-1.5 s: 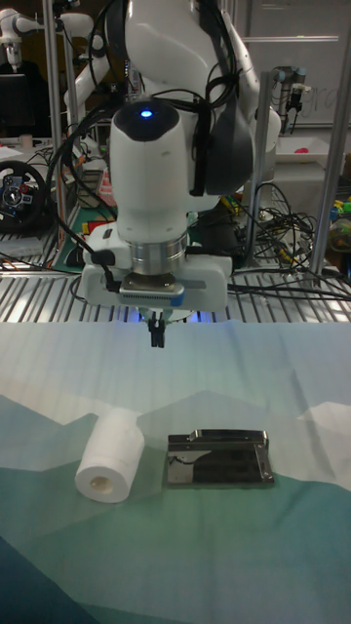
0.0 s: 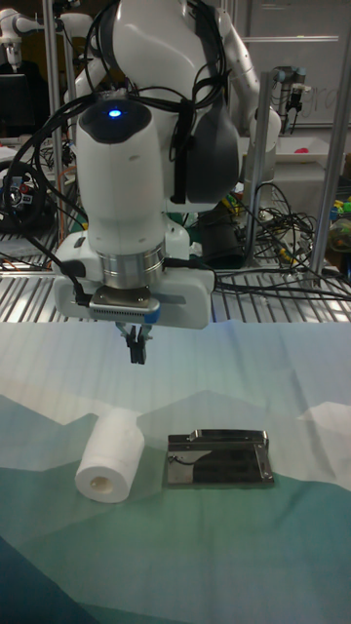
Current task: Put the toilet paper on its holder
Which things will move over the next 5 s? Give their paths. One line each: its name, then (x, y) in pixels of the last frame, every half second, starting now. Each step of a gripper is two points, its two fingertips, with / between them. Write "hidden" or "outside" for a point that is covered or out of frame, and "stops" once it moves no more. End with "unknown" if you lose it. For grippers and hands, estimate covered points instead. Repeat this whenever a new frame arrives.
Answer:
robot gripper: (134, 363)/(141, 364) (134, 363)/(141, 364) (131, 367)/(138, 367) (122, 376)/(129, 377) (113, 386)/(132, 389) (104, 396)/(134, 401) (95, 406)/(136, 413) (85, 416)/(138, 425) (82, 423)/(139, 432) (83, 430)/(138, 438) (83, 434)/(137, 441)

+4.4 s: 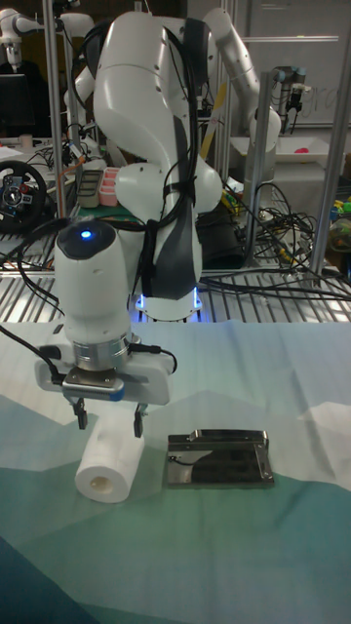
white toilet paper roll: (110, 457) (110, 457) (110, 457) (111, 457) (110, 458) (109, 458) (108, 459) (107, 459) (106, 459) (106, 453) (106, 445)
robot gripper: (83, 429)/(138, 437) (83, 434)/(137, 441) (83, 438)/(137, 445) (83, 444)/(136, 451) (83, 447)/(135, 455) (83, 449)/(134, 458) (85, 449)/(132, 458) (87, 449)/(130, 457) (89, 449)/(128, 457) (91, 439)/(127, 452) (93, 428)/(126, 446)

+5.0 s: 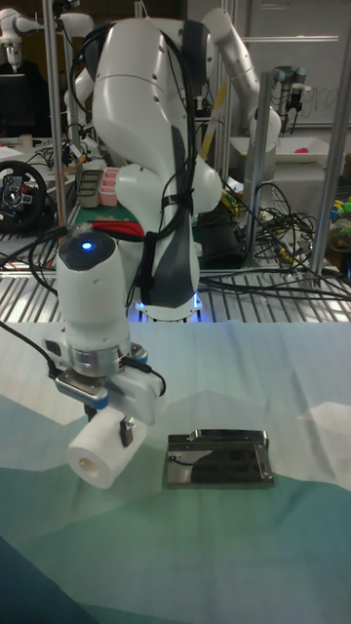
white toilet paper roll: (106, 445) (107, 443) (108, 442) (110, 439) (112, 438) (119, 432) (128, 429) (139, 426) (144, 428) (146, 433) (148, 438)
robot gripper: (93, 428)/(126, 446) (97, 425)/(124, 447) (101, 423)/(122, 448) (106, 420)/(119, 449) (111, 419)/(116, 449) (122, 415)/(122, 444) (133, 411)/(131, 439) (144, 408)/(142, 435) (149, 409)/(147, 437) (150, 414)/(149, 442) (152, 419)/(151, 448)

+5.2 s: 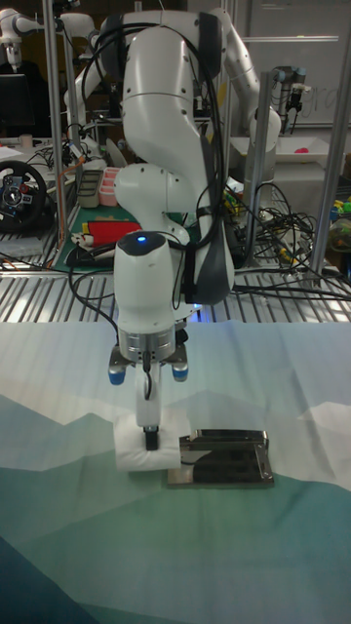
white toilet paper roll: (149, 440) (149, 440) (149, 440) (150, 440) (152, 441) (156, 443) (160, 443) (169, 443) (178, 442) (188, 440) (201, 438)
robot gripper: (152, 421)/(152, 450) (153, 421)/(152, 450) (153, 421)/(153, 450) (154, 421)/(153, 450) (156, 422)/(156, 450) (159, 423)/(159, 452) (163, 423)/(163, 452) (172, 423)/(172, 452) (180, 422)/(181, 451) (189, 421)/(191, 450) (203, 419)/(205, 447)

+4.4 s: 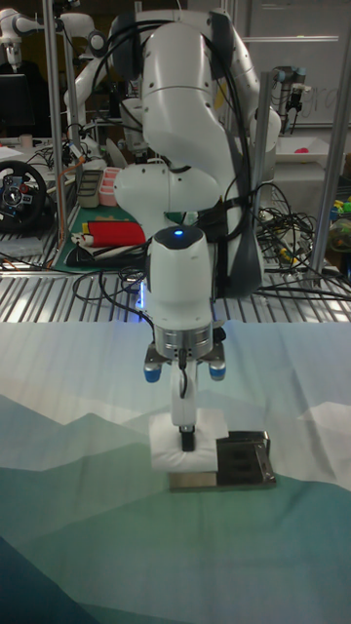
white toilet paper roll: (185, 441) (199, 439) (212, 436) (215, 436) (218, 435) (221, 435) (225, 434) (228, 434) (229, 431) stops
chrome toilet paper holder: (222, 461) (221, 460) (221, 459) (221, 458) (221, 456) (221, 455) (221, 454) (221, 452) (221, 450) stops
robot gripper: (186, 422)/(188, 450) (200, 419)/(202, 447) (213, 417)/(217, 445) (216, 415)/(220, 445) (218, 413)/(224, 445) (221, 412)/(227, 445) (223, 410)/(231, 446) (225, 409)/(235, 446) (224, 406)/(238, 442) (223, 404)/(240, 439) (223, 401)/(241, 434)

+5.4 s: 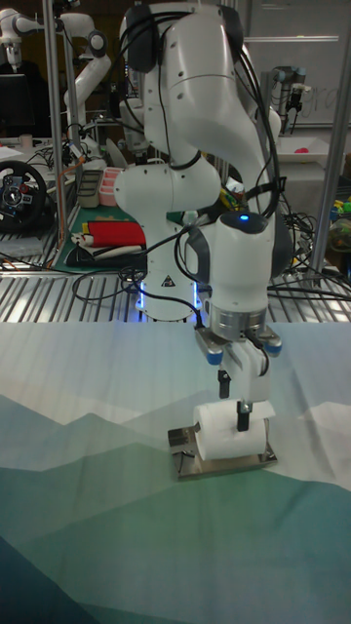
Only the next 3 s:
robot gripper: (224, 398)/(242, 430) (222, 387)/(245, 418) (221, 377)/(248, 406) (217, 371)/(248, 398) (205, 370)/(241, 395) (193, 370)/(234, 392) (185, 369)/(230, 390)

